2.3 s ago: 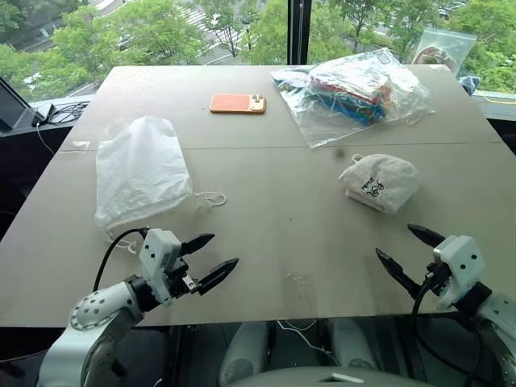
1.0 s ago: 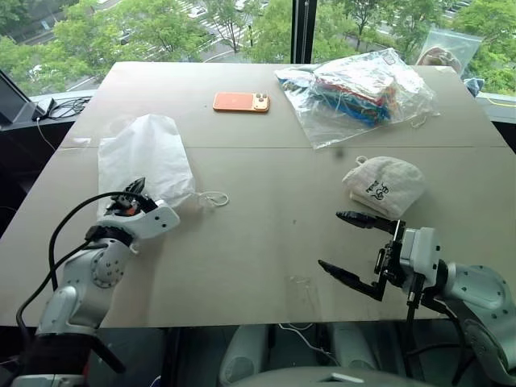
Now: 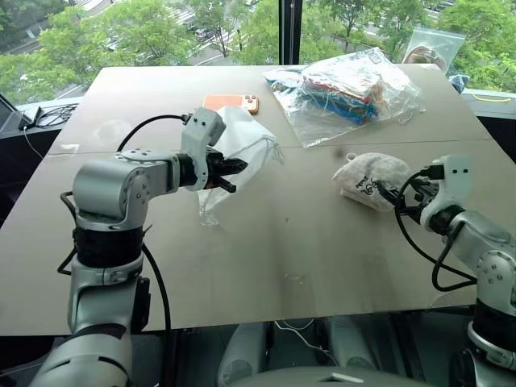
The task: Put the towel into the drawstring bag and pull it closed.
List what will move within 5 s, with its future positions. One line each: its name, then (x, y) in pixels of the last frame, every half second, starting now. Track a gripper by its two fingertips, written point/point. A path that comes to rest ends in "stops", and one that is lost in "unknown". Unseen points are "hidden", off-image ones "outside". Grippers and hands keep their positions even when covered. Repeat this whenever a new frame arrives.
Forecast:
white drawstring bag: (234, 153) (242, 153) (252, 153) (262, 153) (267, 150) (256, 151) (260, 153) (264, 152) (269, 151) (272, 159) (266, 155)
beige towel with black logo: (374, 181) (351, 188) (323, 197) (294, 206) (296, 225) (300, 235) (291, 226) (279, 220) (266, 213) (273, 214) (275, 208)
left gripper: (248, 164)/(246, 166) (258, 164)/(257, 166) (271, 164)/(269, 166) (283, 164)/(281, 166) (284, 165)/(282, 167) (270, 166)/(269, 168) (273, 167)/(272, 169) (277, 167)/(275, 170) (280, 168)/(278, 170) (276, 177)/(274, 179) (269, 169)/(268, 172)
right gripper: (407, 177)/(376, 182) (383, 192)/(359, 192) (350, 199)/(332, 203) (318, 207)/(305, 214) (317, 219)/(304, 236) (317, 228)/(302, 246) (303, 225)/(292, 232) (289, 218)/(283, 225) (275, 211)/(274, 218) (285, 211)/(281, 218) (287, 204)/(278, 212)

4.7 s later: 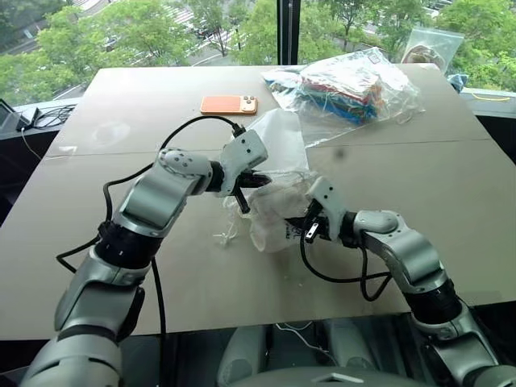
white drawstring bag: (272, 160) (262, 152) (270, 147) (264, 145) (270, 139) (274, 120) (275, 106) (282, 91) (308, 86) (299, 111) (288, 119)
beige towel with black logo: (279, 216) (272, 202) (268, 198) (279, 196) (286, 187) (294, 167) (294, 161) (285, 167) (302, 167) (311, 186) (312, 190)
left gripper: (272, 179)/(270, 181) (268, 163)/(266, 165) (268, 164)/(266, 167) (273, 176)/(272, 178) (275, 166)/(273, 168) (280, 148)/(278, 150) (292, 146)/(291, 149) (302, 145)/(301, 148) (300, 155)/(298, 157) (312, 168)/(310, 171) (298, 177)/(297, 179)
right gripper: (291, 213)/(285, 219) (285, 198)/(274, 206) (281, 193)/(272, 198) (290, 193)/(283, 199) (304, 186)/(296, 193) (305, 165)/(297, 170) (304, 157)/(297, 161) (289, 157)/(282, 162) (302, 158)/(297, 162) (315, 178)/(310, 181) (317, 179)/(313, 181)

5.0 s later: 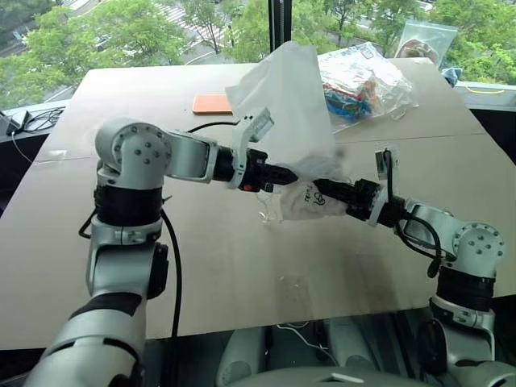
white drawstring bag: (288, 119) (294, 147) (283, 164) (274, 160) (271, 159) (271, 157) (269, 147) (266, 129) (267, 139) (261, 143) (279, 158)
beige towel with black logo: (312, 190) (294, 193) (294, 196) (296, 189) (302, 177) (305, 171) (295, 173) (290, 169) (285, 170) (284, 173) (288, 176)
left gripper: (298, 177)/(297, 179) (303, 168)/(302, 171) (291, 179)/(289, 182) (283, 183)/(282, 186) (281, 187)/(279, 191) (287, 189)/(285, 192) (296, 180)/(294, 182) (298, 176)/(297, 178) (289, 177)/(288, 179) (291, 179)/(289, 181) (287, 162)/(285, 164)
right gripper: (317, 179)/(313, 181) (301, 189)/(297, 191) (302, 189)/(297, 191) (306, 179)/(302, 181) (309, 165)/(304, 167) (304, 163)/(299, 164) (286, 170)/(281, 173) (280, 168)/(275, 172) (277, 165)/(272, 170) (281, 167)/(274, 175) (298, 187)/(273, 207)

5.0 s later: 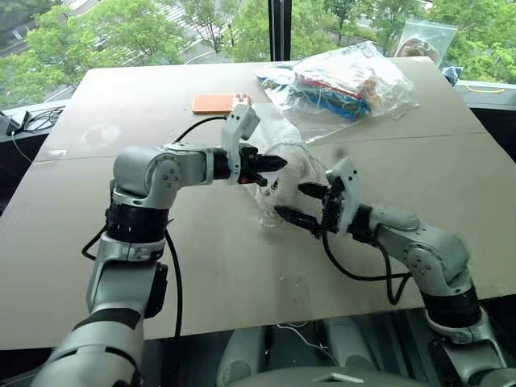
white drawstring bag: (279, 158) (295, 152) (293, 155) (291, 159) (290, 157) (289, 159) (289, 157) (285, 158) (288, 159) (289, 159) (293, 159)
beige towel with black logo: (288, 176) (298, 176) (297, 178) (292, 184) (290, 182) (288, 183) (289, 183) (291, 185) (293, 186) (294, 185) (298, 185)
left gripper: (287, 162)/(285, 164) (300, 156)/(298, 159) (298, 160)/(297, 163) (294, 164)/(293, 166) (293, 163)/(292, 165) (293, 165)/(291, 168) (293, 168)/(291, 171) (263, 163)/(274, 177) (263, 189)/(274, 206) (263, 209)/(273, 227) (273, 210)/(275, 213)
right gripper: (298, 187)/(273, 207) (293, 187)/(272, 208) (286, 197)/(271, 229) (338, 177)/(314, 199) (360, 172)/(331, 182) (344, 177)/(318, 190) (342, 174)/(338, 177) (349, 161)/(345, 164) stops

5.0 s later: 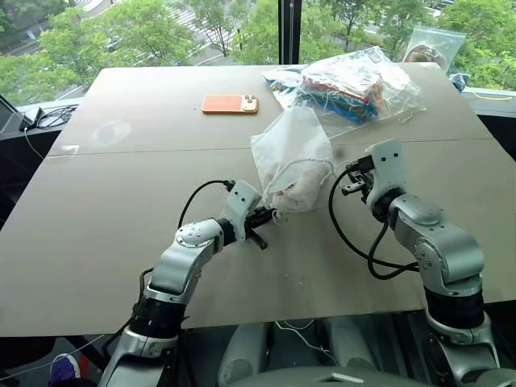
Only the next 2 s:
white drawstring bag: (293, 159) (292, 160) (311, 103) (318, 81) (318, 79)
beige towel with black logo: (298, 185) (294, 186) (310, 116) (315, 106) (311, 109)
left gripper: (273, 210)/(275, 213) (264, 214)/(263, 216) (233, 63)/(233, 66) (190, 9)/(192, 11) (157, 24)/(160, 27)
right gripper: (350, 164)/(346, 167) (362, 150)/(358, 152) (414, 38)/(410, 42) outside outside

